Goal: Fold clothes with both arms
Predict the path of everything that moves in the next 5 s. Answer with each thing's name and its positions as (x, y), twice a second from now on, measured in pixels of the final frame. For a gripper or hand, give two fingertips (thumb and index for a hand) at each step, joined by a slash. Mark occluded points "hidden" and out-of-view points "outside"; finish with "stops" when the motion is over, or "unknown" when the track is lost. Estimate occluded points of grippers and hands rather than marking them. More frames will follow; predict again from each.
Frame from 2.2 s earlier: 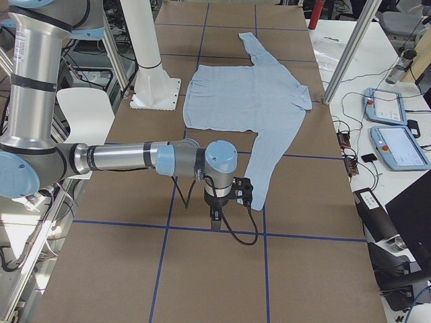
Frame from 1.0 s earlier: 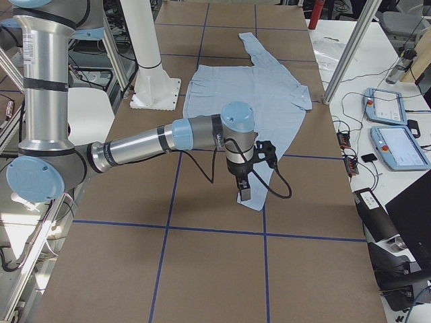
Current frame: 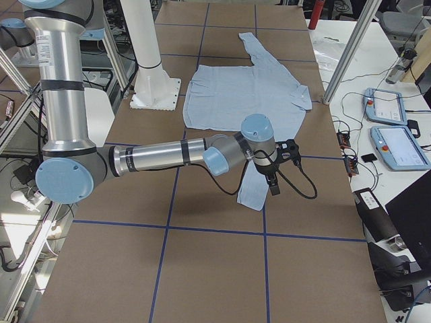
robot's right gripper: (269, 171)/(275, 192) (271, 175)/(275, 194) (268, 190)/(271, 207) (266, 198)/(268, 210) (262, 201)/(264, 212) (260, 203)/(262, 212) (260, 208)/(260, 208) (268, 186)/(268, 186) (278, 145)/(278, 145) (280, 106)/(280, 106) (280, 74)/(280, 74)

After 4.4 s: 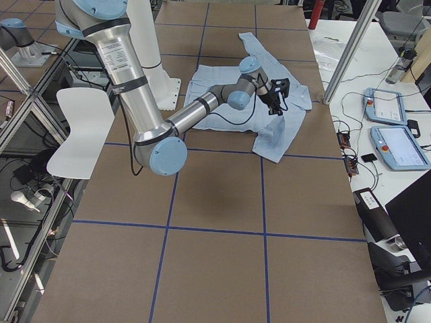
green-handled reacher stick: (11, 241) (14, 237) (16, 234) (19, 238) (22, 243) (38, 225) (63, 191) (8, 305) (14, 277) (20, 249) (29, 239)
hand on the left: outside outside outside outside outside outside outside outside outside (6, 193)/(3, 200) (18, 192)/(15, 199)
hand on the right: outside outside outside outside (26, 280)/(32, 275) (39, 240)/(46, 236) (61, 176)/(69, 174) (75, 101)/(83, 99) (77, 92)/(85, 90) (80, 82)/(86, 80) (76, 103)/(81, 102)
robot's left gripper: outside outside outside outside outside outside outside/(250, 6) (247, 17)/(245, 22) (242, 28)/(241, 31) (241, 31)/(240, 34) (241, 33)/(240, 36)
robot's right gripper: (281, 115)/(281, 115) (280, 80)/(280, 80) (277, 60)/(277, 60) (272, 58)/(272, 58) (273, 46)/(272, 56) (279, 53)/(279, 64) (281, 78)/(285, 91) (272, 101)/(277, 117) (268, 105)/(274, 121) stops

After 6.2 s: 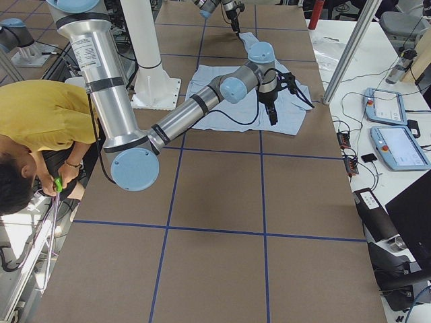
green-handled reacher stick: (53, 232) (42, 229) (56, 213) (66, 202) (70, 195) (75, 188) (76, 185) (75, 186) (75, 187) (72, 190) (69, 195)
hand on the left: (56, 188)/(54, 196) (59, 175)/(56, 182) (68, 160)/(65, 168) (73, 154)/(70, 163) (73, 157)/(71, 165) (73, 160)/(72, 168) (73, 160)/(71, 168) (72, 160)/(70, 168) (71, 159)/(69, 167) (70, 161)/(68, 169) (69, 167)/(67, 173)
hand on the right: (62, 181)/(63, 188) (65, 170)/(65, 178) (71, 155)/(72, 165) (74, 150)/(77, 161) (74, 153)/(77, 164) (75, 156)/(78, 166) (74, 157)/(78, 167) (73, 157)/(77, 167) (72, 157)/(77, 167) (72, 154)/(77, 164) (72, 150)/(77, 159)
robot's left gripper: (239, 34)/(238, 37) (240, 35)/(239, 37) (239, 35)/(239, 35) (247, 29)/(247, 29) (264, 26)/(264, 26) (273, 40)/(273, 40) (275, 64)/(275, 64) (271, 85)/(271, 85) (264, 92)/(264, 94) (258, 80)/(256, 86) (241, 64)/(237, 68)
robot's right gripper: (268, 108)/(273, 124) (268, 109)/(273, 125) (267, 108)/(273, 124) (267, 108)/(272, 124) (267, 108)/(272, 124) (267, 108)/(272, 124) (267, 108)/(272, 124) (267, 109)/(272, 125) (267, 109)/(271, 125) (261, 101)/(264, 117) (237, 90)/(235, 105)

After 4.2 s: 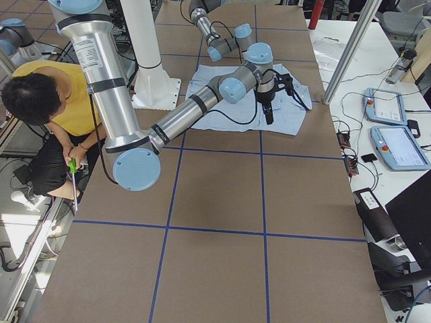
green-handled reacher stick: (74, 187) (71, 192) (67, 197) (64, 202) (67, 195) (70, 188) (73, 184) (75, 181) stops
hand on the left: (71, 159)/(69, 166) (70, 164)/(68, 171) (69, 169)/(66, 176) (68, 174)/(65, 180) (70, 177)/(68, 183) (72, 180)/(71, 186) (75, 180)/(75, 186) (79, 177)/(79, 183) outside outside outside
hand on the right: (71, 157)/(76, 167) (72, 152)/(77, 162) (72, 147)/(78, 157) (73, 143)/(79, 152) (72, 142)/(77, 152) (71, 142)/(76, 153) (71, 143)/(77, 154) (73, 146)/(79, 155) outside outside outside
robot's left gripper: (262, 88)/(262, 93) (249, 71)/(246, 76) (232, 58)/(229, 63) (209, 61)/(207, 66) (203, 63)/(202, 69) (202, 66)/(202, 71) stops
robot's right gripper: (266, 107)/(269, 123) (253, 94)/(253, 109) (219, 94)/(217, 108) (205, 99)/(202, 112) (205, 98)/(202, 112) (205, 98)/(202, 111) (205, 98)/(202, 111) (205, 99)/(202, 112) (203, 106)/(200, 120) (204, 117)/(202, 130) (204, 118)/(202, 130)

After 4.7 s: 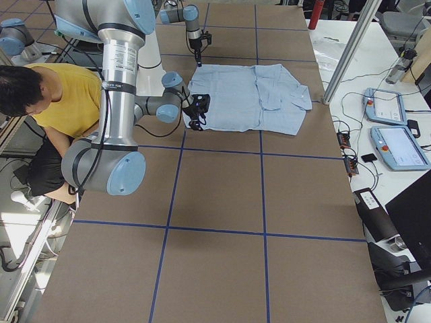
light blue shirt: (245, 100) (245, 100) (245, 100) (245, 100) (245, 100) (245, 100) (245, 100) (241, 98) (236, 95) (228, 93) (232, 96)
robot's left gripper: (200, 68)/(200, 68) (201, 68)/(201, 68) (201, 68)/(201, 68) (201, 68)/(201, 68) (201, 68)/(201, 68) (201, 68)/(201, 68) (201, 68)/(201, 68) (201, 67)/(201, 67) (197, 58)/(197, 58) (181, 36)/(181, 36) (200, 40)/(200, 40)
robot's right gripper: (205, 118)/(202, 130) (204, 119)/(202, 129) (199, 120)/(197, 129) (195, 122)/(193, 129) (194, 123)/(192, 129) (193, 123)/(192, 129) (193, 125)/(192, 128) (193, 128)/(193, 128) (186, 113)/(186, 113) (173, 96)/(173, 96) (188, 92)/(188, 92)

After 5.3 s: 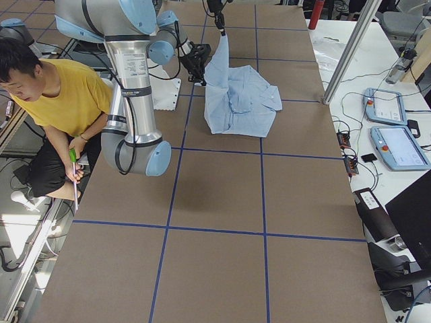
light blue shirt: (239, 98) (242, 99) (245, 100) (247, 100) (247, 101) (247, 102) (247, 102) (247, 102) (247, 102) (247, 102) (245, 98)
robot's left gripper: (222, 37)/(222, 37) (244, 45)/(244, 45) (255, 60)/(255, 60) (260, 62)/(260, 62) (262, 60)/(262, 60) (261, 57)/(260, 61) (249, 53)/(245, 59) (230, 61)/(227, 66) (222, 69)/(221, 72) (221, 71)/(221, 71) (225, 65)/(225, 65)
robot's right gripper: (204, 86)/(204, 86) (235, 89)/(235, 89) (258, 111)/(258, 111) (267, 120)/(267, 120) (267, 122)/(267, 122) (268, 114)/(266, 123) (266, 107)/(265, 120) stops

